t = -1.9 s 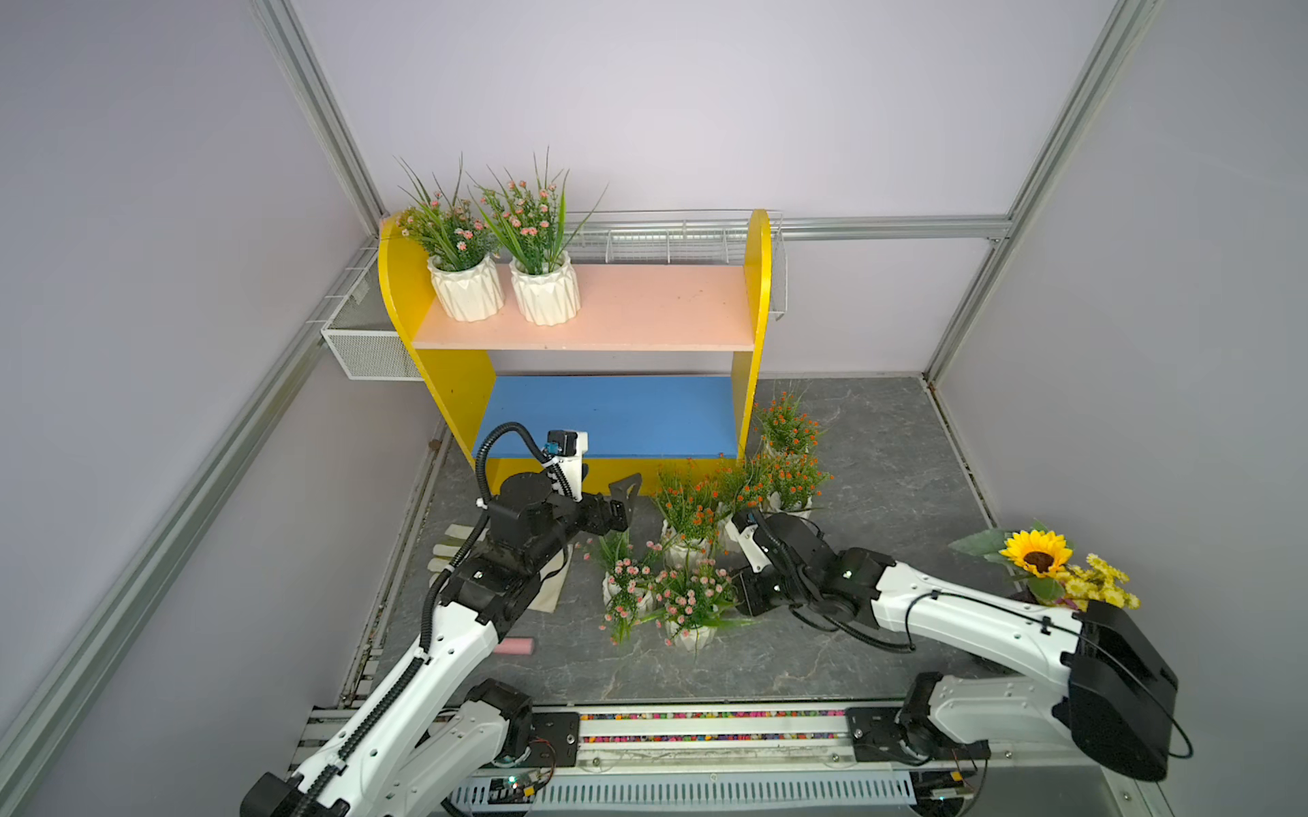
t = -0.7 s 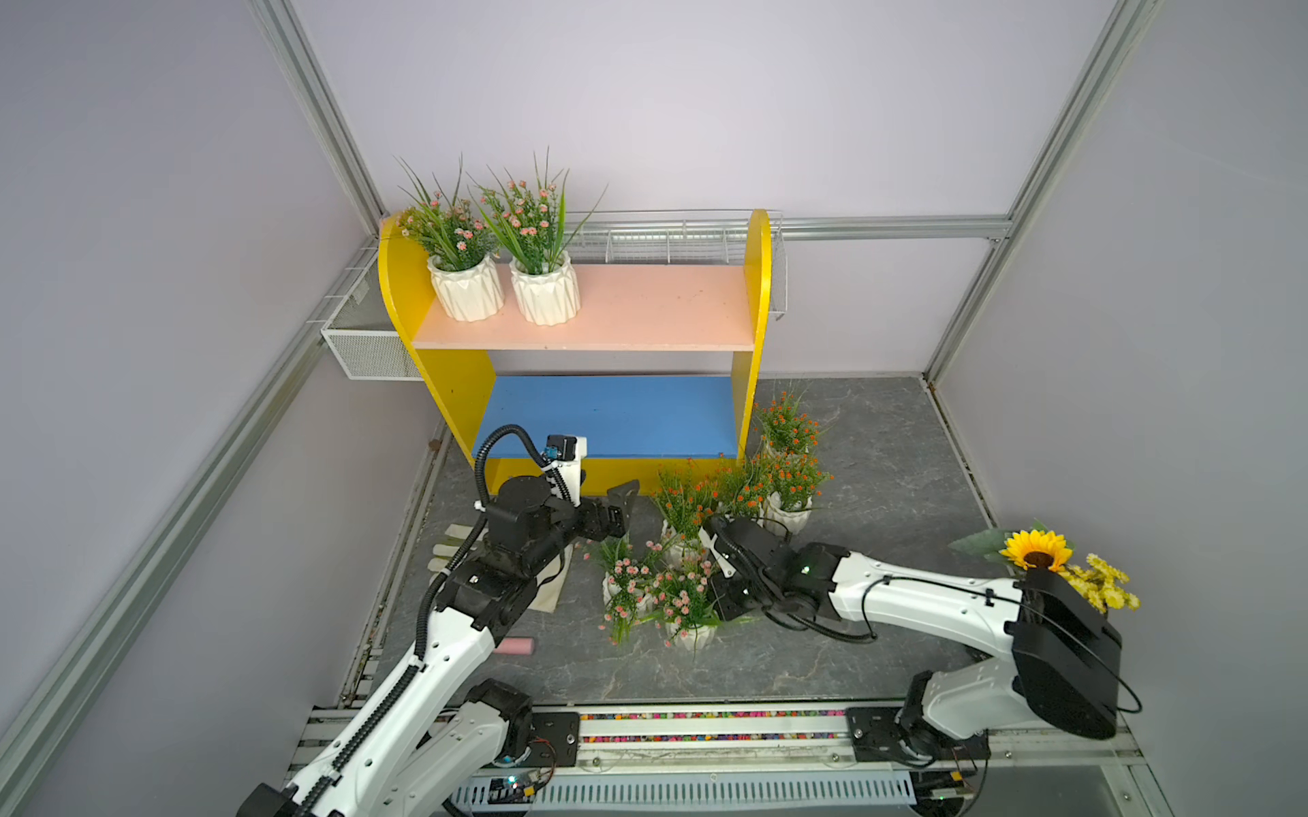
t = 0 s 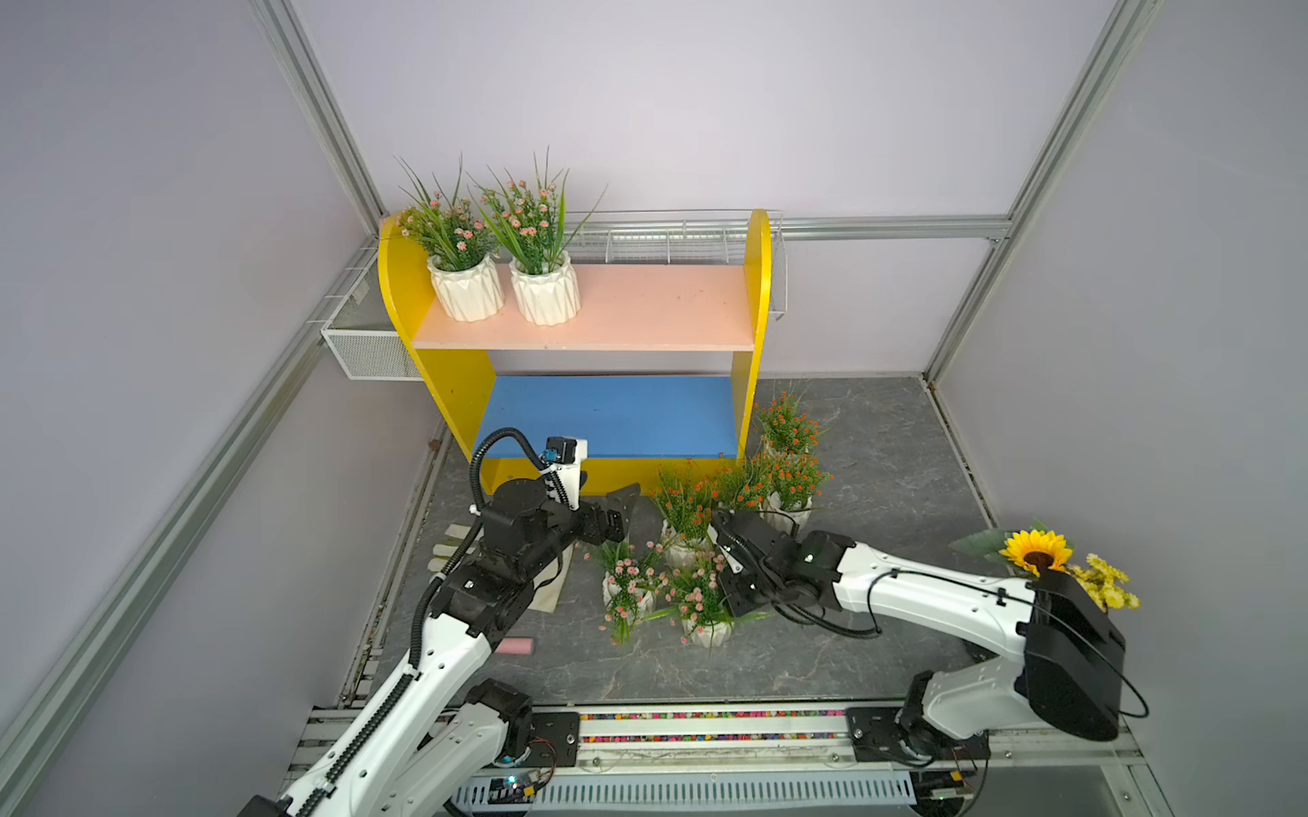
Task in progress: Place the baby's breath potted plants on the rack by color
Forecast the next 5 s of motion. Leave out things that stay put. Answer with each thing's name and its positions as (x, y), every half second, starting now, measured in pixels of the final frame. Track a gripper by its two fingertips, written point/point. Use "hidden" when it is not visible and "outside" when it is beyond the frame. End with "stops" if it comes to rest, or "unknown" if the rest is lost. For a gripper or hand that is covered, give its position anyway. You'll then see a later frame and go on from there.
pink baby's breath in white pot: (703, 603) (742, 563) (773, 529) (774, 517) (772, 510) (764, 504) (760, 507) (760, 509) (759, 516) (755, 511) (732, 543)
robot's left gripper: (586, 475)/(636, 488) (601, 475)/(648, 491) (629, 468)/(673, 492) (685, 498)/(726, 539) (708, 508)/(746, 559) (726, 506)/(765, 557) (741, 498)/(783, 548) (744, 499)/(783, 545) (739, 504)/(778, 550) (729, 499)/(770, 543) (714, 459)/(732, 472)
robot's right gripper: (722, 591)/(727, 589) (763, 545)/(767, 543) (799, 522)/(804, 521) (801, 508)/(805, 507) (792, 505)/(796, 504) (780, 505)/(784, 504) (772, 509)/(776, 508) (771, 510)/(775, 509) (768, 500)/(775, 498) (798, 497)/(810, 494) (818, 525)/(834, 524)

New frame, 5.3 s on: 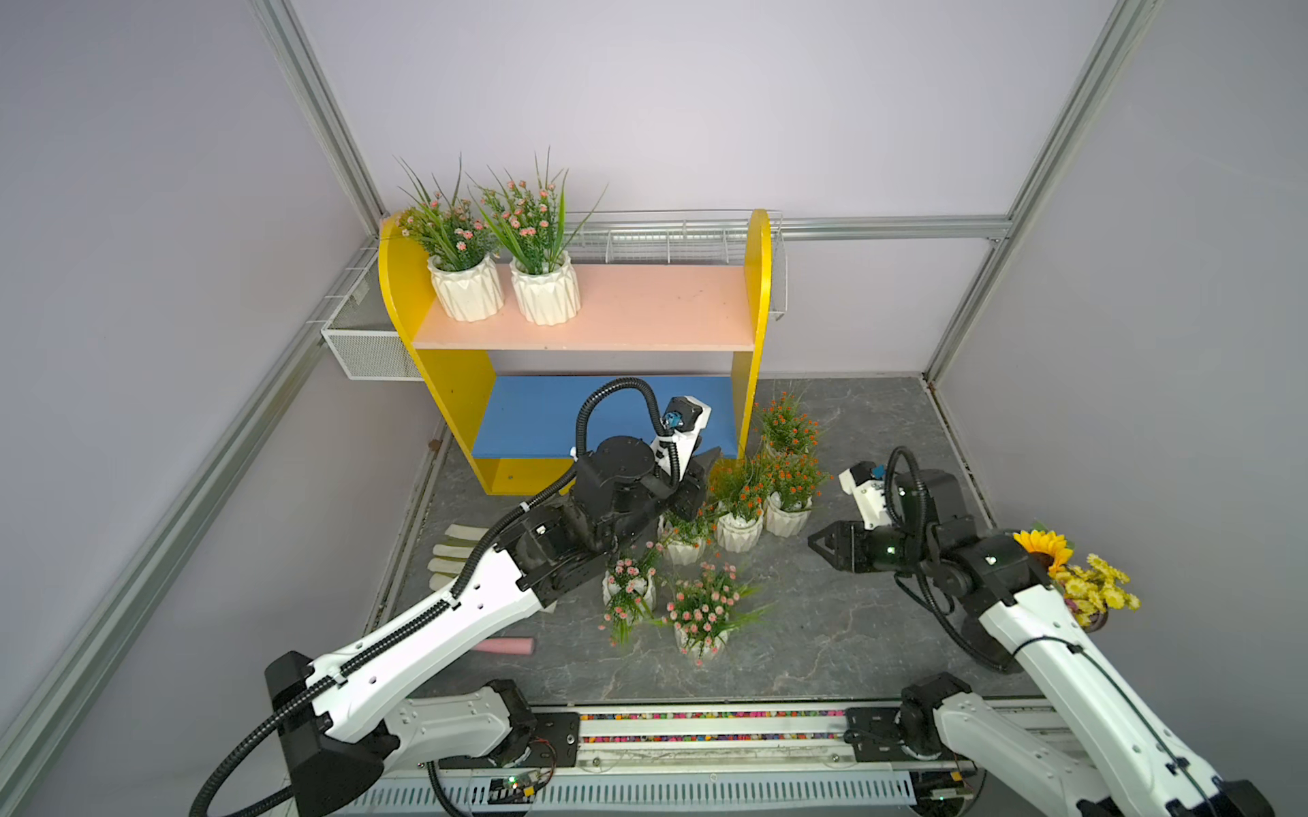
pink baby's breath in white pot: (705, 613) (705, 613) (704, 613) (703, 613) (701, 613) (706, 609) (713, 604) (746, 581) (786, 553) stops
robot's left gripper: (699, 440)/(717, 451) (676, 454)/(705, 470) (654, 469)/(697, 492) (647, 477)/(696, 503) (645, 475)/(697, 503) (642, 476)/(696, 504) (638, 481)/(693, 510) (645, 490)/(697, 523) (696, 519)/(735, 564) (738, 534)/(771, 586) (753, 535)/(786, 585)
robot's right gripper: (809, 542)/(826, 542) (789, 595)/(805, 593) (761, 605)/(774, 602) (733, 597)/(745, 592) (723, 604)/(736, 598) (715, 609)/(727, 603) (719, 600)/(725, 598) (766, 571)/(771, 570) (812, 551)/(817, 550) (805, 543)/(810, 542) (798, 540)/(802, 539)

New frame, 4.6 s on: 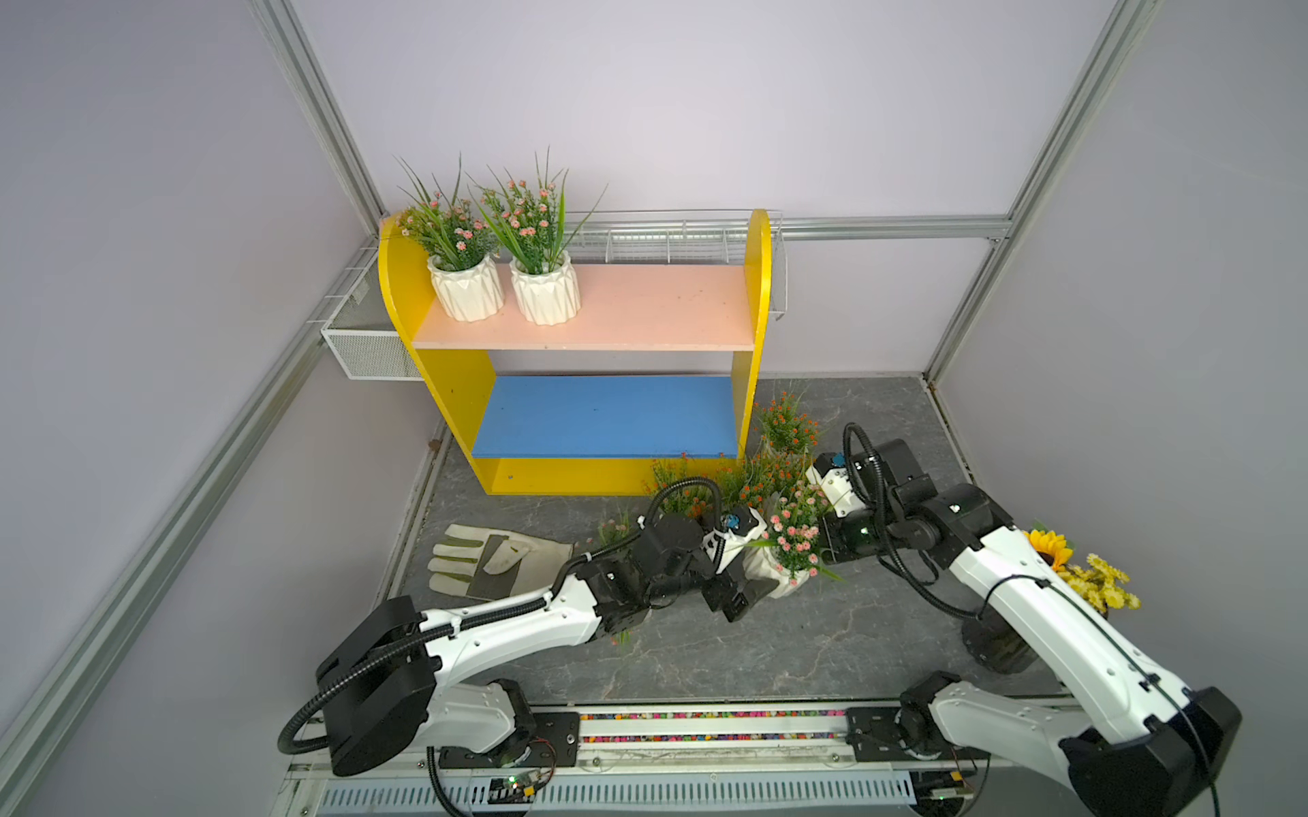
pink baby's breath in white pot: (787, 545) (786, 542) (781, 542) (773, 544) (764, 547) (761, 549) (760, 551) (757, 558) (756, 566) stops
robot's right gripper: (804, 544)/(808, 543) (798, 540)/(802, 539) (795, 542)/(800, 541) (786, 542)/(790, 540) (779, 543)/(783, 542) (773, 545)/(777, 544) (774, 550)/(778, 549) (765, 554)/(769, 552) (767, 556)/(771, 554) (764, 548)/(773, 545) (792, 529)/(804, 527)

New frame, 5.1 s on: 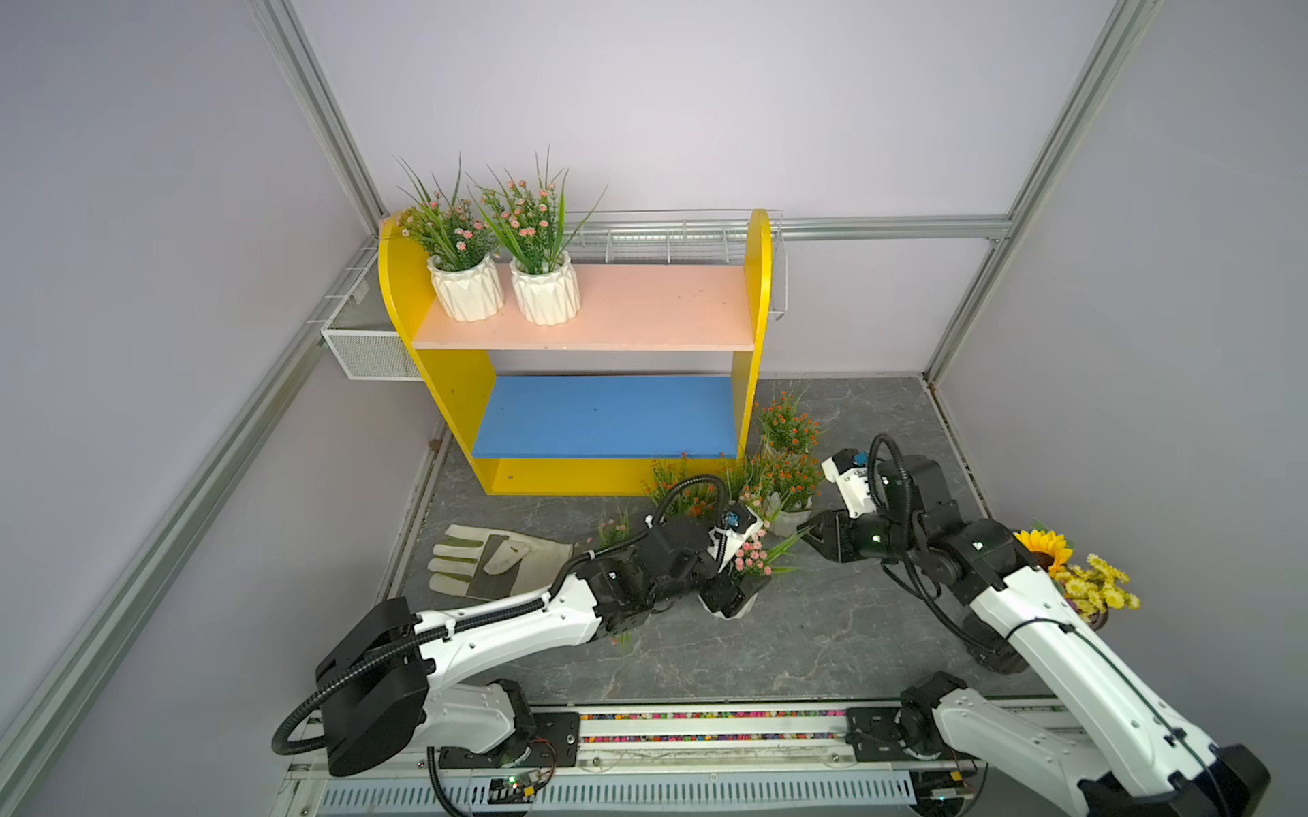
pink baby's breath in white pot: (748, 566) (744, 498) (712, 432) (697, 362) (682, 283) (652, 259) (644, 254) (641, 252) stops
robot's left gripper: (735, 538)/(767, 578) (720, 476)/(762, 512) (677, 415)/(729, 443) (664, 339)/(722, 363) (653, 270)/(713, 288) (622, 250)/(678, 261) (614, 251)/(670, 258) (610, 247)/(666, 253) (609, 247)/(664, 252) (602, 240)/(668, 245) (610, 249)/(677, 258)
robot's right gripper: (798, 531)/(810, 529) (803, 538)/(816, 537) (803, 546)/(815, 545) (803, 547)/(815, 546) (805, 548)/(817, 547) (810, 557)/(822, 556) stops

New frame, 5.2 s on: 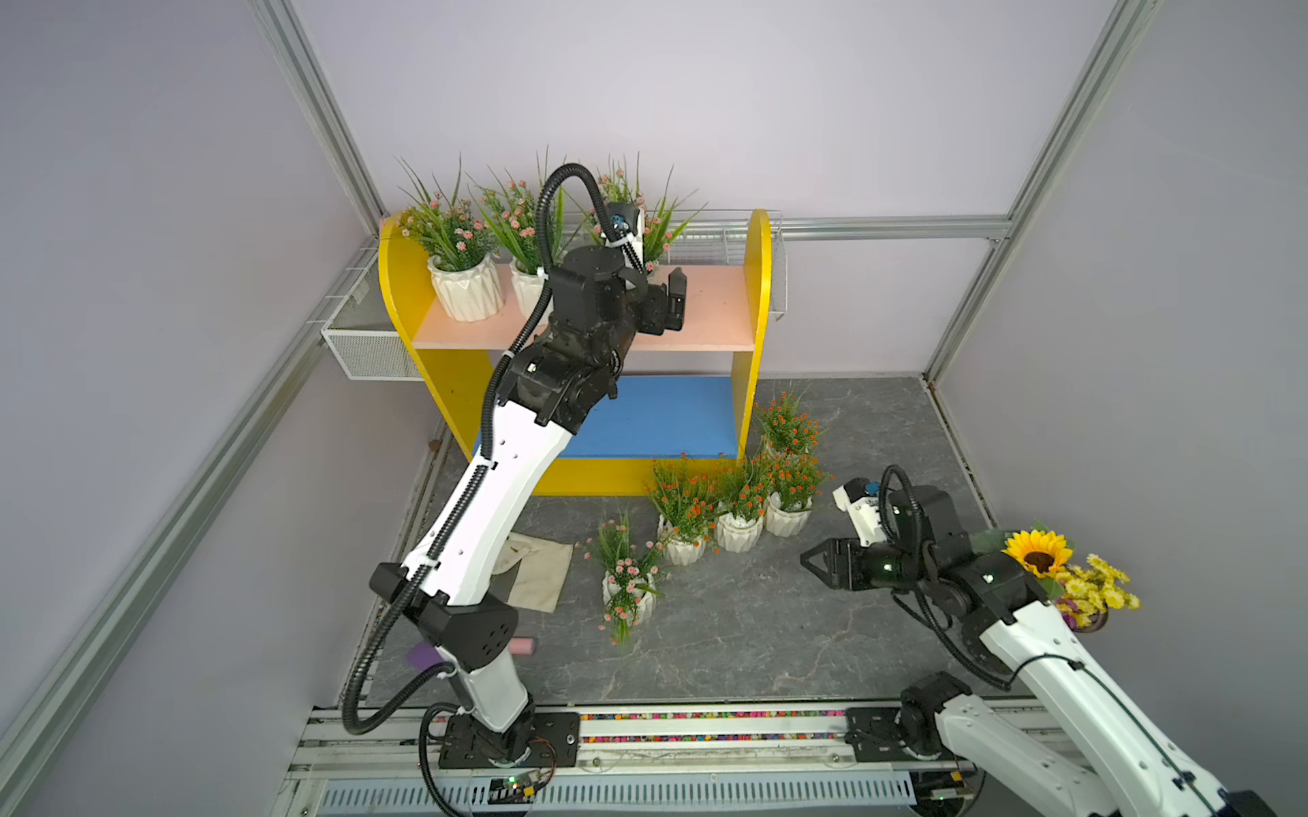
pink baby's breath in white pot: (627, 588) (627, 588) (627, 588) (627, 588) (627, 588) (627, 589) (629, 591) (654, 582) (695, 564) (736, 545) (750, 536)
robot's left gripper: (612, 264)/(681, 274) (580, 356)/(647, 366) (578, 460)/(636, 469) (573, 472)/(630, 480) (566, 476)/(625, 485) (559, 477)/(619, 485) (557, 479)/(617, 487) (560, 481)/(619, 489) (598, 485)/(651, 505) (636, 492)/(681, 522) (694, 522)/(732, 568)
robot's right gripper: (802, 559)/(825, 558) (784, 558)/(806, 555) (716, 583)/(734, 576) (665, 574)/(681, 567) (641, 571)/(655, 564) (636, 577)/(647, 571) (640, 574)/(645, 571) (674, 561)/(678, 559) (747, 530)/(751, 528) (773, 526)/(777, 525) (766, 529)/(770, 528)

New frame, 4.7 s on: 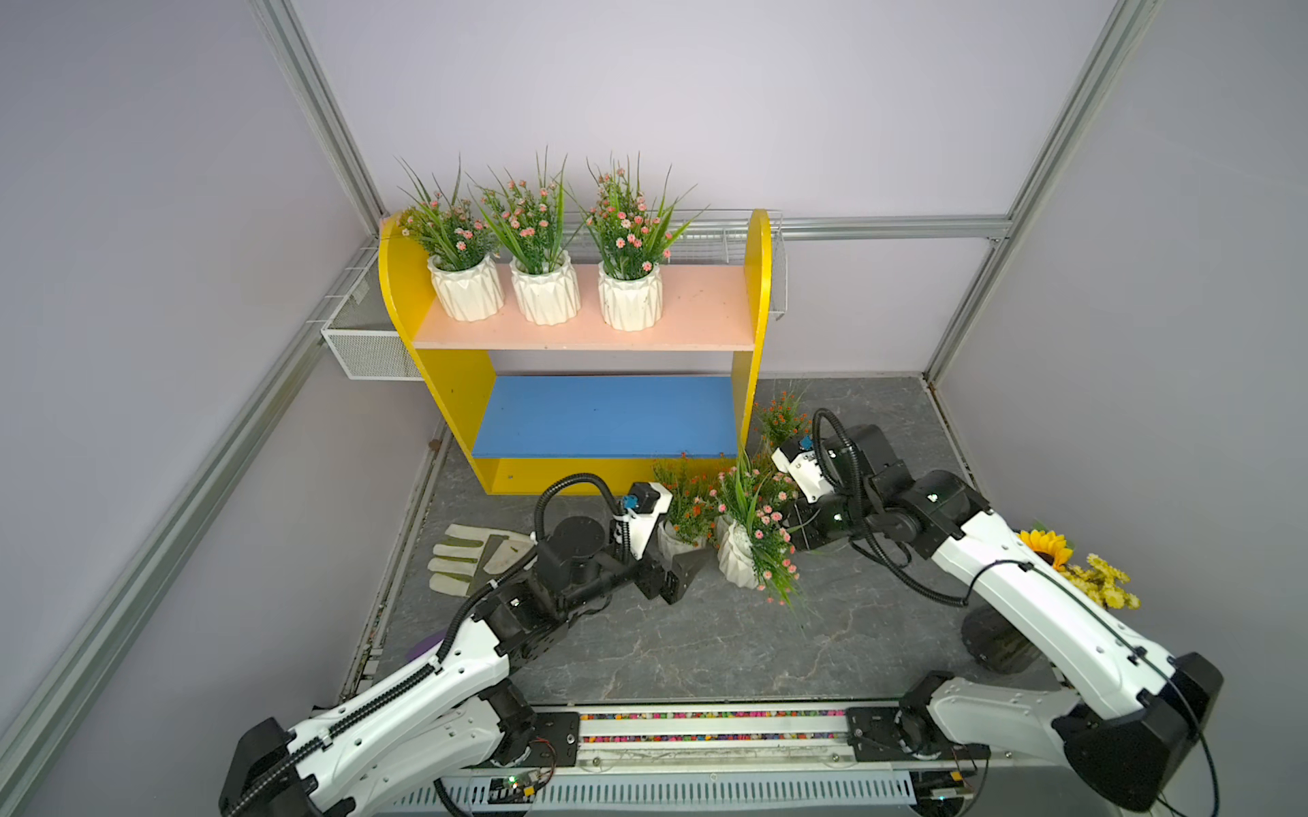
pink baby's breath in white pot: (752, 537) (749, 536) (745, 534) (742, 532) (740, 533) (740, 533) (742, 527) (742, 488) (738, 399) (734, 321) (730, 272)
robot's left gripper: (667, 511)/(709, 550) (704, 524)/(740, 573) (714, 523)/(749, 572) (726, 523)/(760, 572) (733, 521)/(767, 569) (735, 527)/(766, 571) (733, 530)/(764, 573) (719, 479)/(760, 520) (700, 382)/(753, 413) (697, 299)/(755, 324) (698, 271)/(755, 290)
robot's right gripper: (770, 527)/(774, 526) (765, 530)/(769, 528) (761, 530)/(765, 528) (752, 533)/(756, 531) (746, 536)/(749, 534) (746, 538)/(750, 536) (756, 525)/(767, 521) (816, 523)/(832, 521) (815, 549)/(830, 547) (817, 554)/(831, 552) (820, 559)/(834, 558)

